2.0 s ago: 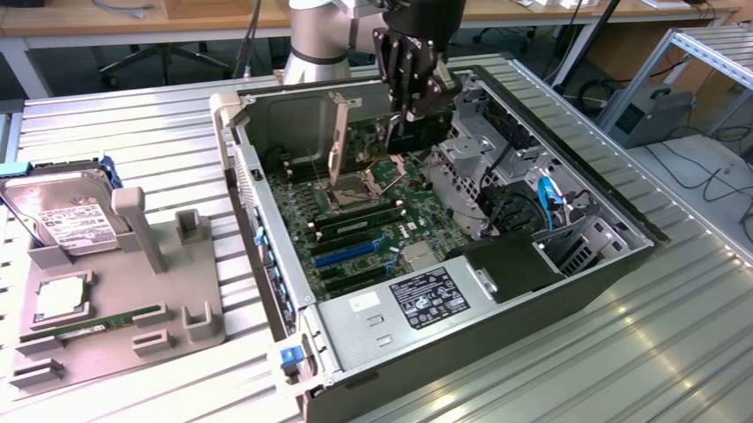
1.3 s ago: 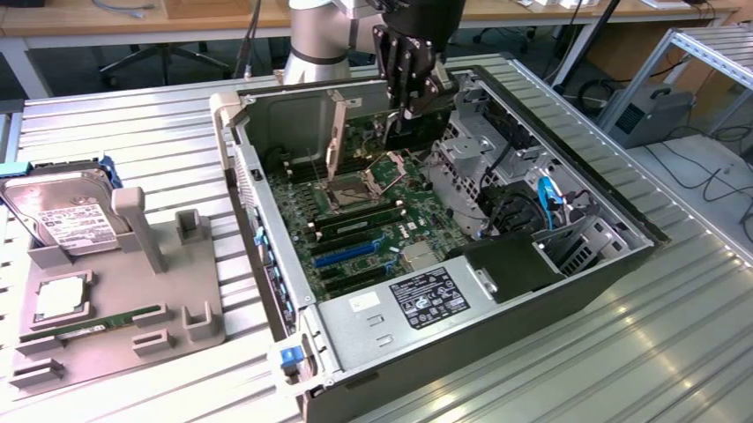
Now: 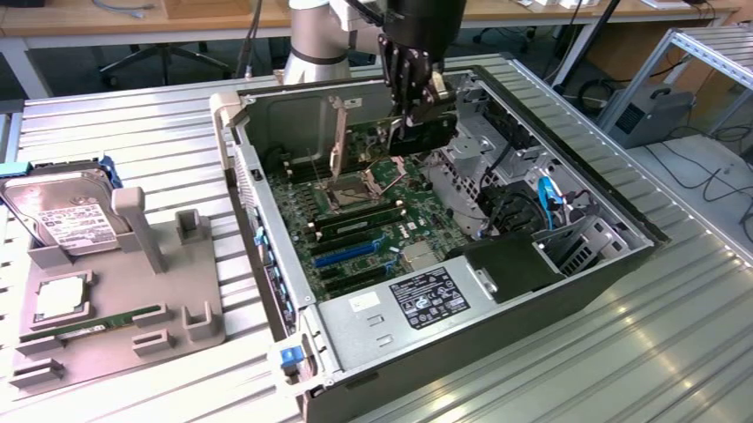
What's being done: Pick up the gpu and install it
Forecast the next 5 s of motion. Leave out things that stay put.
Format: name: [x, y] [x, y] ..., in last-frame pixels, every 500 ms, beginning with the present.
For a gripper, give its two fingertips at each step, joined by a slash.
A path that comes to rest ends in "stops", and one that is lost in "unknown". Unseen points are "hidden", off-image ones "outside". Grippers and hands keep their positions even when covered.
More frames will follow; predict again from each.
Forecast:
graphics card with black fan: [397, 137] [396, 143] [395, 145] [395, 146] [395, 147] stops

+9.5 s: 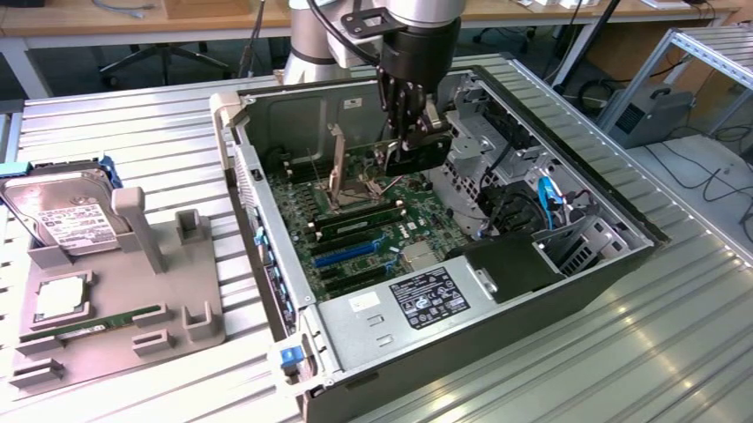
gripper: [399, 149]/[405, 157] [399, 150]/[404, 159] [399, 151]/[405, 160] [399, 153]/[405, 162] [400, 155]/[406, 164] [400, 157]/[406, 166] [401, 158]/[407, 168] stops

